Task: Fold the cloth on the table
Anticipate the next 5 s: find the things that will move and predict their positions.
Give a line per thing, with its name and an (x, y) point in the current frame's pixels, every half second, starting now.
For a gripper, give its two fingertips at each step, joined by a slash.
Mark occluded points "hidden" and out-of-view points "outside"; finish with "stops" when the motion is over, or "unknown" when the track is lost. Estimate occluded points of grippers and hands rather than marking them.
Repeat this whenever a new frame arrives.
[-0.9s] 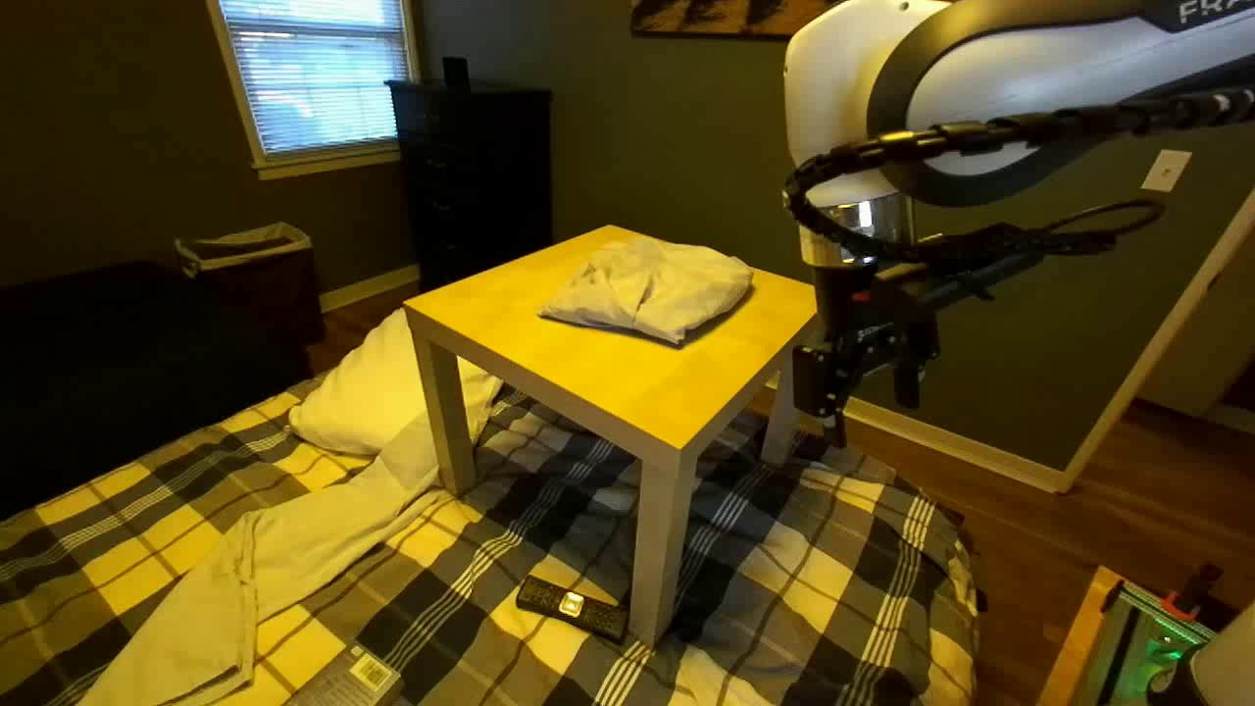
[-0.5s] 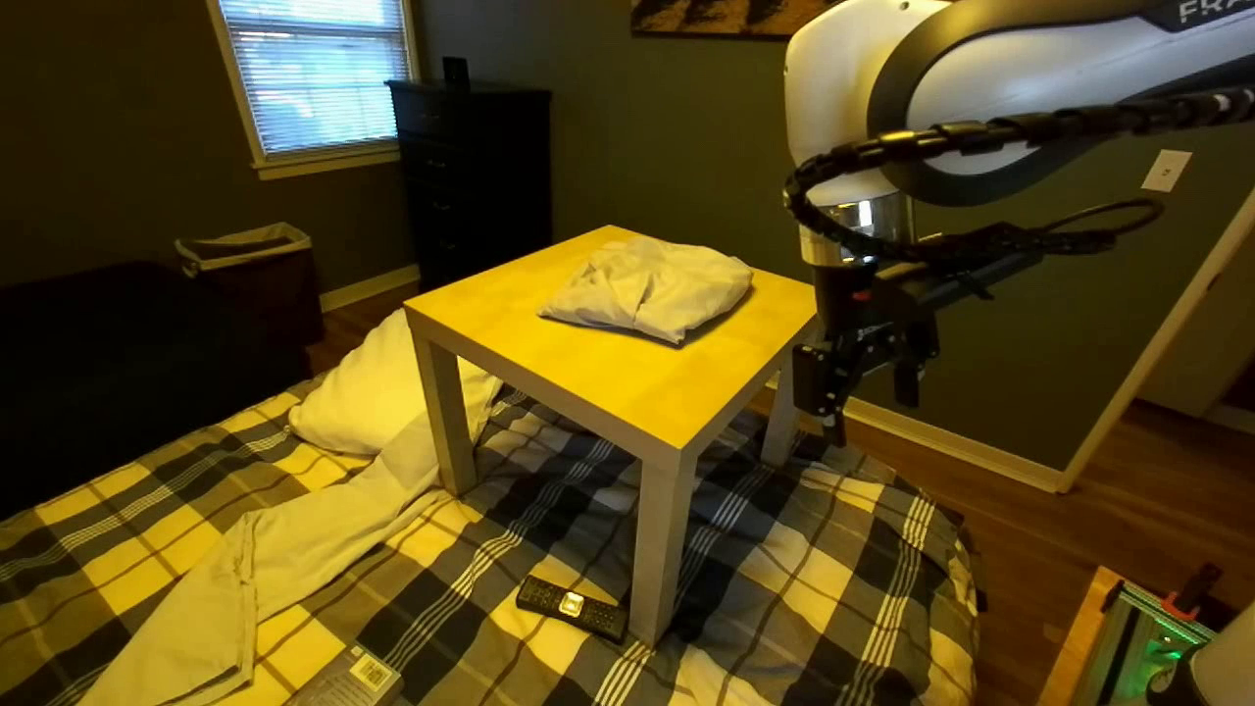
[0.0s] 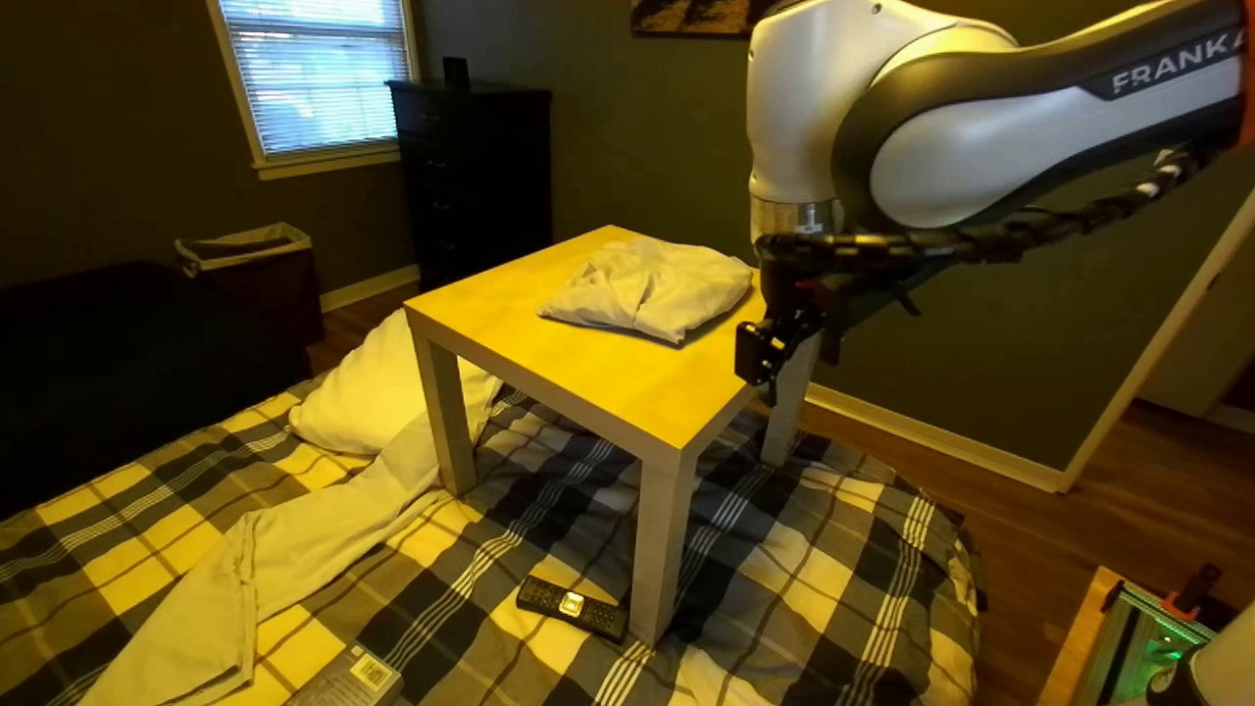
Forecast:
light grey cloth: (651, 290) (651, 290) (651, 290) (651, 290) (651, 290) (651, 290) (651, 294) (633, 334) (620, 339) (625, 322) (630, 315)
gripper: (826, 361)/(770, 399) (725, 315)/(690, 362) (667, 282)/(643, 333) (653, 275)/(630, 324) (645, 283)/(623, 330) (639, 291)/(626, 317) (637, 321)/(636, 323) (608, 355)/(606, 357) (594, 342)/(592, 343) (627, 285)/(625, 285) (656, 292)/(654, 292)

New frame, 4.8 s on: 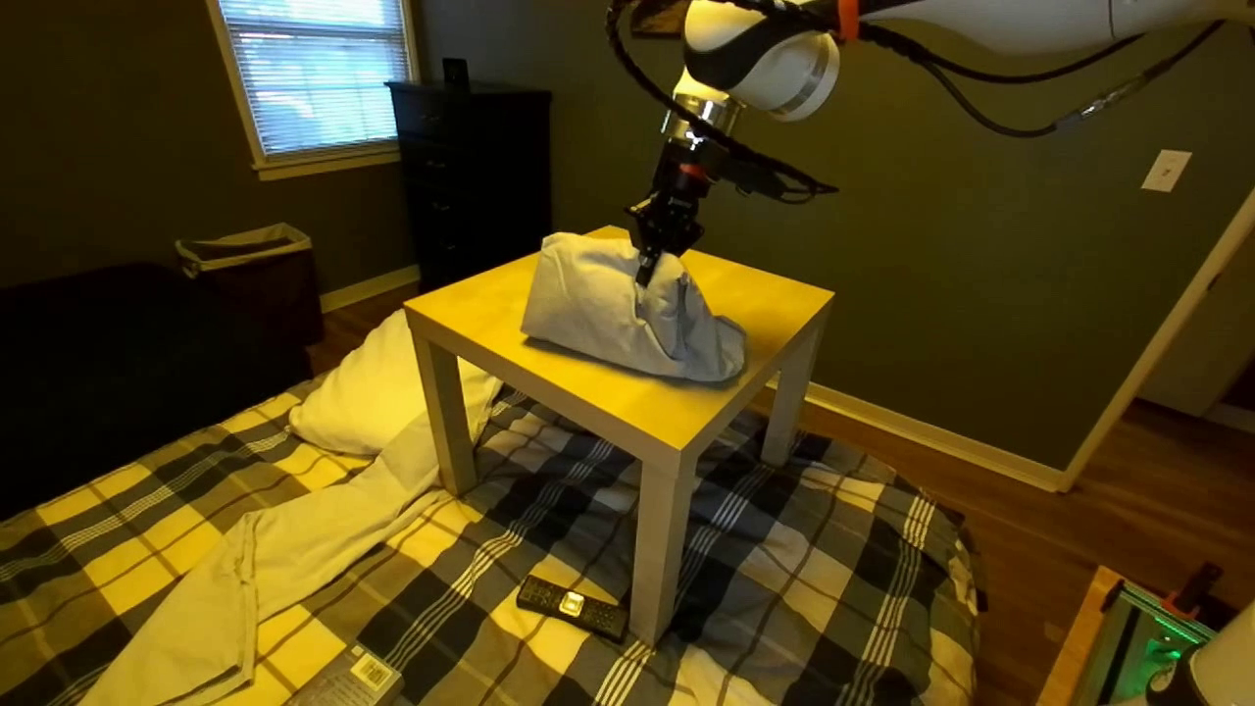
light grey cloth: (627, 312) (634, 319) (638, 324) (640, 324) (643, 324) stops
gripper: (646, 284)/(644, 284) (660, 303)/(658, 303) (672, 320)/(669, 321) (680, 286)/(650, 296) (682, 245)/(629, 253) (690, 294)/(641, 305) (693, 303)/(651, 317) (715, 317)/(677, 339) (733, 343)/(700, 369) (729, 338)/(696, 364) (708, 267)/(670, 289)

